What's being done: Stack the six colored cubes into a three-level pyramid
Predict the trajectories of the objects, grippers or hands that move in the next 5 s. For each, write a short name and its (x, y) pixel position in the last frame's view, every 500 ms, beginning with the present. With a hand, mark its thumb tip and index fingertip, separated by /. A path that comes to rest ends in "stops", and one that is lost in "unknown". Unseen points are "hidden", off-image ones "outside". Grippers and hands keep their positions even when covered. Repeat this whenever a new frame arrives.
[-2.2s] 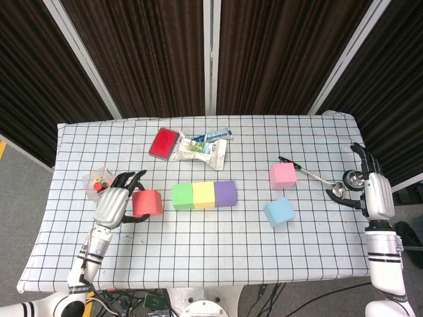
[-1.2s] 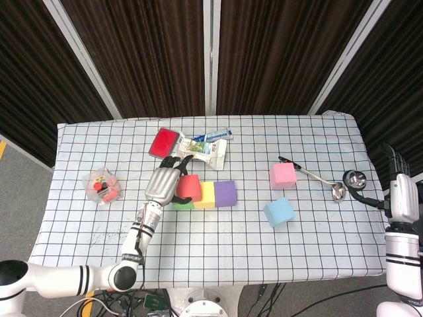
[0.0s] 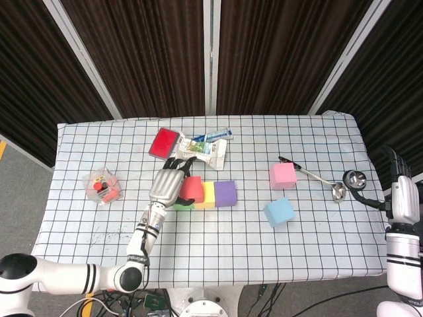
left hand: (194, 200)/(196, 157) (195, 200)/(196, 157) (195, 199)/(197, 158) (191, 197)/(192, 155) (160, 197)/(156, 152) (107, 209)/(97, 164) (75, 229)/(63, 185) (64, 239)/(50, 194) (59, 241)/(44, 198) (58, 242)/(43, 198) (62, 244)/(49, 200)
right hand: (347, 181)/(385, 149) (346, 181)/(383, 149) (346, 182)/(383, 150) (346, 182)/(380, 149) (339, 184)/(365, 143) (317, 185)/(330, 138) (281, 188)/(280, 142) (221, 196)/(210, 152) (198, 200)/(186, 157) (194, 201)/(182, 158) (192, 199)/(180, 155)

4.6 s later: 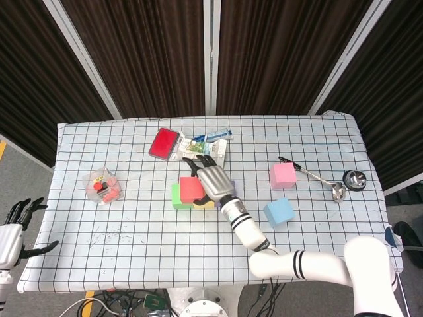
left hand: (58, 242)/(43, 198) (63, 244)/(50, 200) (71, 248)/(63, 203) stops

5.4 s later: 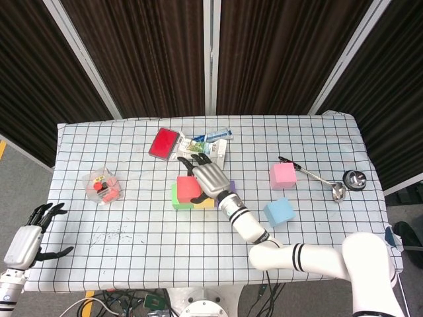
pink cube: (283, 176) (283, 176) (283, 176) (283, 176) (283, 176) (281, 175) (265, 174) (238, 175) (219, 180) (215, 184) (215, 186)
left hand: (73, 248)/(64, 203) (73, 247)/(64, 203) (75, 246)/(67, 202) (81, 245)/(74, 201) (84, 245)/(76, 201) (84, 245)/(77, 201) (83, 244)/(75, 199) (82, 242)/(73, 197) stops
right hand: (190, 200)/(177, 158) (193, 204)/(178, 162) (216, 189)/(204, 145) (272, 185)/(262, 143) (285, 189)/(277, 150) (284, 187)/(277, 148) (267, 185)/(259, 142) (239, 187)/(230, 140) (218, 191)/(208, 146) (215, 195)/(204, 151) (214, 197)/(202, 153)

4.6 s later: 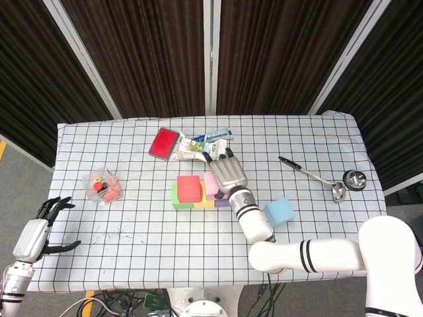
left hand: (81, 242)/(71, 197) (80, 242)/(70, 197) (79, 241)/(69, 197) (80, 241)/(70, 197) (82, 242)/(73, 198) (86, 242)/(78, 199) (88, 242)/(80, 198) stops
right hand: (215, 196)/(204, 153) (214, 197)/(202, 154) (213, 197)/(201, 155) (214, 197)/(201, 153) (220, 197)/(208, 152) (229, 200)/(218, 155) (229, 201)/(218, 158) (224, 200)/(213, 156) (220, 197)/(210, 154) (219, 195)/(210, 152) (221, 196)/(213, 153)

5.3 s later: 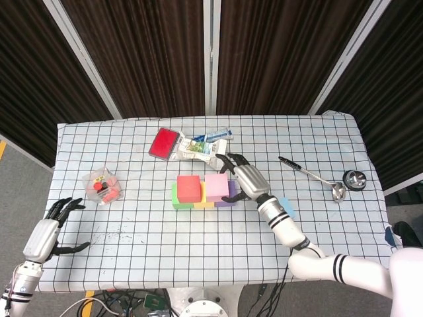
left hand: (90, 243)/(82, 199) (90, 243)/(82, 199) (90, 244)/(82, 199) (90, 244)/(82, 200) (90, 245)/(82, 200) (90, 245)/(83, 201) (89, 245)/(83, 201) (89, 245)/(83, 201) (88, 241)/(81, 197) (98, 222)/(87, 178) (121, 199)/(108, 157)
right hand: (222, 198)/(216, 155) (222, 198)/(216, 155) (220, 198)/(216, 155) (218, 198)/(214, 155) (217, 198)/(213, 155) (217, 198)/(213, 155) (217, 198)/(212, 155) (216, 199)/(211, 156) (218, 198)/(212, 155) (227, 193)/(223, 148) (237, 185)/(236, 141)

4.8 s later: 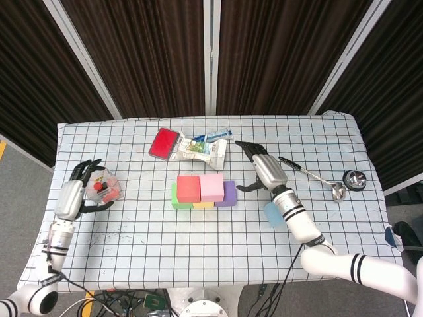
left hand: (113, 202)/(101, 160) (133, 193)/(118, 153) (149, 193)/(131, 155) (155, 193)/(135, 155) (163, 193)/(144, 156) (169, 195)/(151, 157) (172, 197)/(155, 158) (174, 198)/(158, 159) (176, 198)/(160, 159) stops
right hand: (237, 187)/(235, 141) (238, 181)/(237, 140) (233, 181)/(233, 141) (234, 183)/(233, 143) (248, 176)/(251, 136) (252, 178)/(255, 139) (253, 180)/(256, 140) (255, 180)/(258, 141) stops

